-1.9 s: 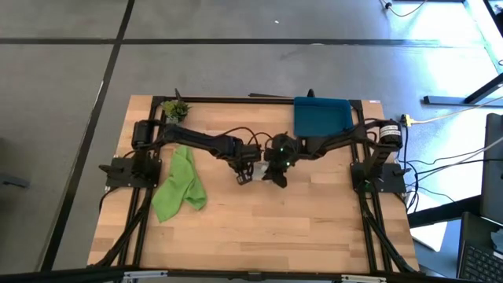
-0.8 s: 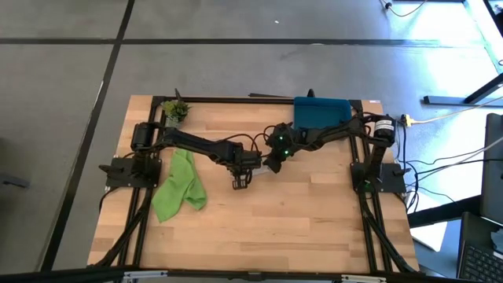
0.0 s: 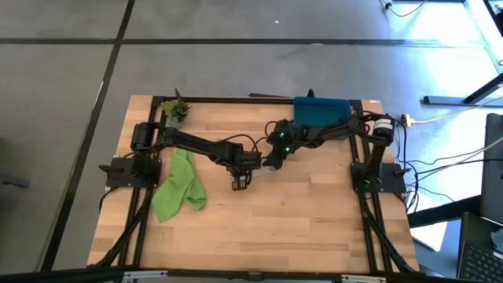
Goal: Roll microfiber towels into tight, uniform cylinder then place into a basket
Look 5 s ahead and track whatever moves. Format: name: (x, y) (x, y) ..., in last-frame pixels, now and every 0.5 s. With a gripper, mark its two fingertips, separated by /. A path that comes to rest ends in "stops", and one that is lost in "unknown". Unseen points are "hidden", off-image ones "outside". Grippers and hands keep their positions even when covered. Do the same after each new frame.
robot's left gripper: (241, 173)/(241, 173) (241, 173)/(241, 173) (242, 173)/(242, 173) (242, 173)/(242, 173) (242, 173)/(242, 173) (242, 172)/(242, 173) (241, 167)/(241, 171) (241, 163)/(242, 167) (243, 174)/(243, 178) (241, 171)/(242, 177) (239, 173)/(240, 179)
robot's right gripper: (263, 165)/(265, 161) (265, 157)/(267, 152) (269, 177)/(269, 170) (268, 179)/(268, 171) (267, 176)/(267, 168) stops

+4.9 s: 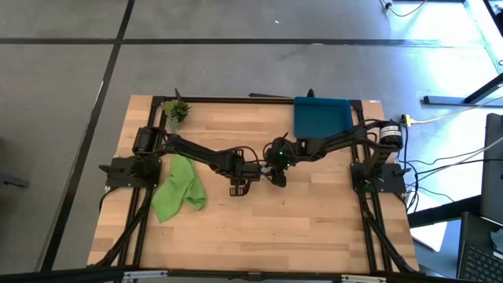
robot's right gripper: (267, 176)/(267, 168) (278, 171)/(279, 162) (284, 188)/(283, 178) (291, 181)/(291, 171) (289, 183)/(288, 173) (288, 183)/(287, 173) (285, 184)/(284, 174) (284, 185)/(283, 172) (272, 176)/(272, 163) (266, 175)/(265, 163) (266, 175)/(265, 163)

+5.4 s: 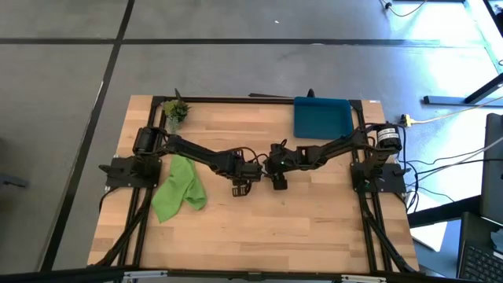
robot's left gripper: (241, 172)/(242, 178) (242, 172)/(242, 178) (242, 170)/(243, 176) (243, 170)/(244, 176) (245, 169)/(246, 175) (247, 167)/(248, 173) (250, 166)/(251, 172) (251, 167)/(252, 172) (251, 167)/(252, 172) (251, 173)/(252, 179) (246, 179)/(247, 185)

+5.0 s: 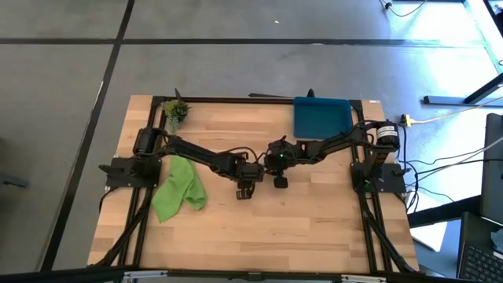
robot's left gripper: (246, 179)/(247, 185) (239, 174)/(240, 180) (237, 172)/(238, 178) (236, 173)/(238, 180) (236, 173)/(238, 179) (236, 173)/(238, 179) (236, 174)/(237, 180) (235, 172)/(235, 179) stops
robot's right gripper: (266, 173)/(265, 171) (266, 173)/(266, 171) (269, 162)/(269, 159) (272, 169)/(272, 166) (272, 172)/(271, 164) (270, 173)/(268, 161) (271, 173)/(268, 161) (277, 169)/(273, 156) (277, 171)/(275, 158) (277, 170)/(274, 157) (273, 171)/(270, 157)

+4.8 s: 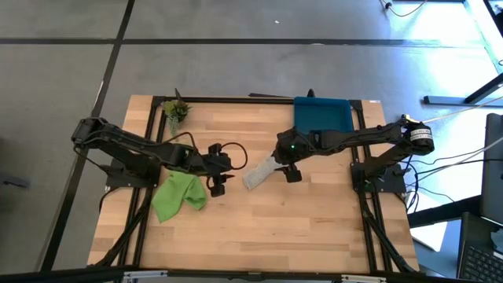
gray microfiber towel: (263, 171) (263, 171) (263, 171) (263, 171) (263, 171) (263, 171) (263, 172) (266, 161) (283, 132) (304, 112) (317, 108)
robot's right gripper: (275, 170)/(272, 157) (269, 174)/(264, 157) (267, 180)/(259, 162) (267, 180)/(259, 162) (267, 182)/(259, 165) (268, 182)/(260, 167) (265, 177)/(264, 174) (264, 167)/(263, 165) (281, 136)/(281, 134) (301, 117)/(301, 114) (316, 110)/(317, 108)

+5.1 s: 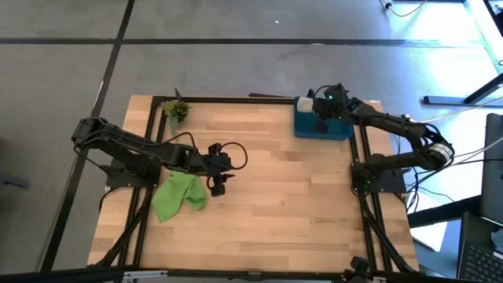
robot's left gripper: (234, 169)/(235, 176) (234, 169)/(235, 176) (234, 169)/(235, 176) (235, 169)/(236, 176) (235, 169)/(236, 176) (235, 169)/(236, 176) (235, 169)/(236, 176) (233, 173)/(234, 179) (217, 189)/(219, 195) (191, 193)/(195, 197) (189, 186)/(194, 189)
robot's right gripper: (317, 109)/(318, 107) (314, 110)/(315, 108) (314, 114)/(315, 112) (315, 114)/(317, 108) (313, 114)/(317, 104) (312, 118)/(314, 108) (313, 117)/(316, 107) (307, 116)/(311, 105) (283, 154)/(281, 142) (272, 185)/(267, 173) (271, 186)/(266, 174)

